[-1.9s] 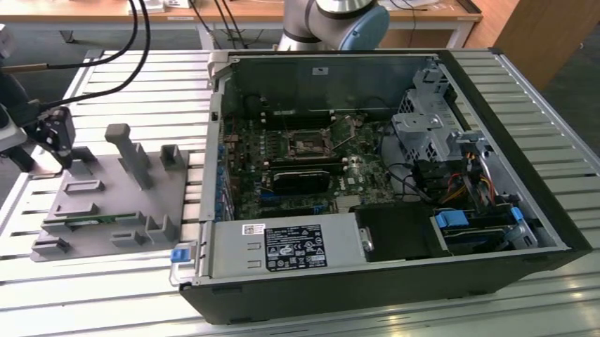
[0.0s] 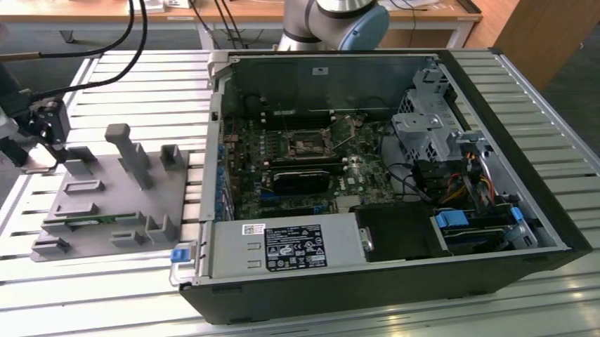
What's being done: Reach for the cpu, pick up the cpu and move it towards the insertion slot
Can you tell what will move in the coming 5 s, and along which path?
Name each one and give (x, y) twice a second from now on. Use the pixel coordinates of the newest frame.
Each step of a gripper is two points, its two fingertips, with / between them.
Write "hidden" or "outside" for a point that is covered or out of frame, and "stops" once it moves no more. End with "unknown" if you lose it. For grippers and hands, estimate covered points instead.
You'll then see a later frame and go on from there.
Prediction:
square silver CPU chip: (39, 160) (37, 158) (35, 155) (31, 151) (26, 147) (22, 144) (18, 140) (14, 137) (10, 133) (7, 129) (4, 125)
gripper: (64, 156)/(30, 158) (62, 153)/(28, 156) (60, 151)/(25, 154) (57, 147)/(21, 150) (53, 143)/(17, 146) (50, 139)/(13, 142) (47, 135)/(9, 138) (44, 132)/(6, 135) (40, 128)/(2, 131) (37, 124)/outside (33, 120)/outside

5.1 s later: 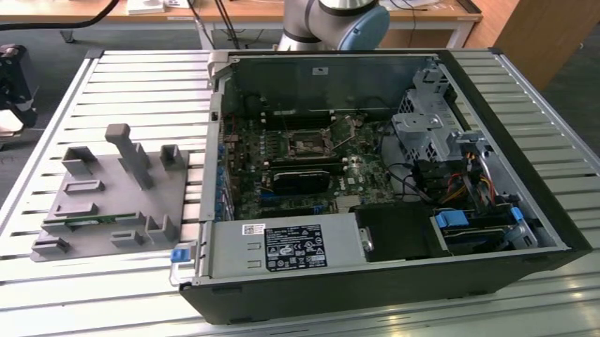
square silver CPU chip: (3, 124) (0, 118) (0, 112) hidden hidden hidden hidden hidden hidden (1, 84) (7, 84)
gripper: (33, 119)/outside (28, 113)/outside (21, 106)/outside (16, 99)/outside (10, 92)/outside (4, 86)/outside (1, 81)/outside (5, 80)/outside (15, 80)/outside (26, 80)/outside (34, 79)/outside

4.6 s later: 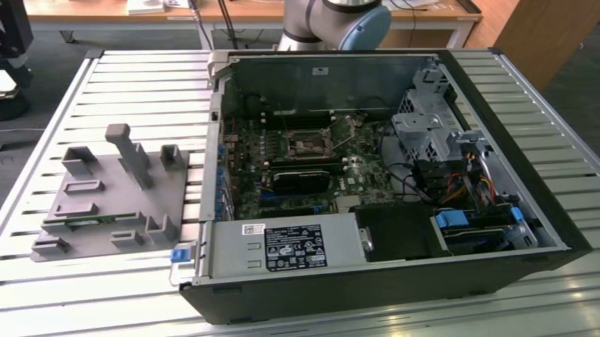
square silver CPU chip: (1, 84) (9, 84) (17, 84) (28, 83) (38, 82) (48, 81) (57, 81) (66, 81) (77, 81) (88, 81) (100, 80)
gripper: (27, 79)/outside (37, 79)/outside (49, 79)/(5, 81) (60, 78)/(16, 80) (69, 77)/(25, 79) (79, 77)/(36, 79) (87, 77)/(44, 79) (97, 76)/(54, 78) (107, 76)/(65, 78) (117, 76)/(76, 78) (129, 76)/(88, 78)

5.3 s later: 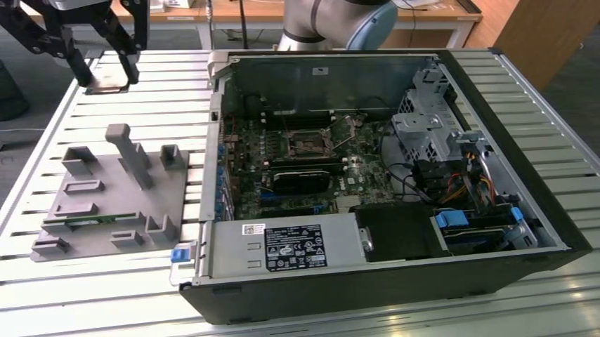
square silver CPU chip: (108, 80) (119, 79) (129, 79) (140, 79) (149, 79) (158, 79) (168, 78) (183, 78) (195, 77) (204, 77) (213, 76)
gripper: (136, 76)/(95, 77) (147, 75)/(106, 77) (157, 75)/(117, 77) (167, 75)/(127, 77) (176, 75)/(136, 76) (184, 74)/(145, 76) (192, 74)/(153, 76) (210, 74)/(171, 76) (220, 74)/(182, 75) (228, 73)/(191, 75) (237, 73)/(199, 75)

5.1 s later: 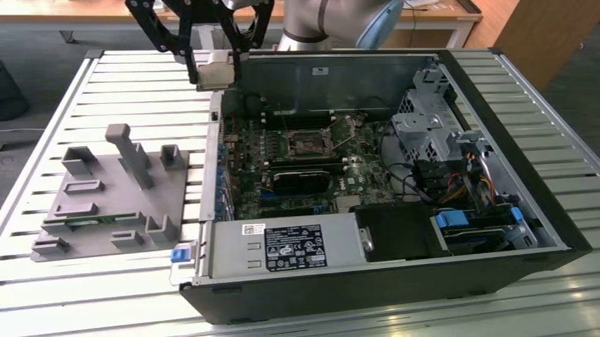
square silver CPU chip: (215, 76) (226, 76) (236, 76) (246, 76) (257, 75) (267, 75) (274, 74) (280, 70) (286, 67) (291, 62) (295, 58)
gripper: (239, 73)/(201, 75) (249, 73)/(212, 75) (258, 73)/(222, 74) (268, 72)/(232, 74) (279, 72)/(243, 74) (288, 72)/(252, 74) (294, 71)/(259, 72) (300, 68)/(266, 70) (305, 64)/(272, 65) (309, 59)/(276, 60) (313, 54)/(281, 55)

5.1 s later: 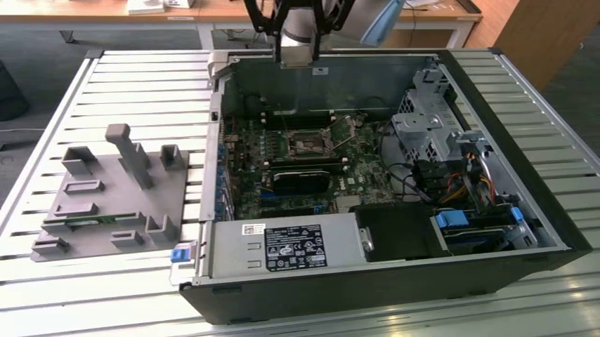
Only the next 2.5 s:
square silver CPU chip: (296, 57) (304, 55) (312, 52) (321, 52) (326, 51) (330, 51)
gripper: (314, 54)/(282, 55) (321, 52)/(290, 53) (328, 50)/(298, 51) (337, 50)/(307, 51) (345, 50)/(316, 51) (345, 50)/(316, 51)

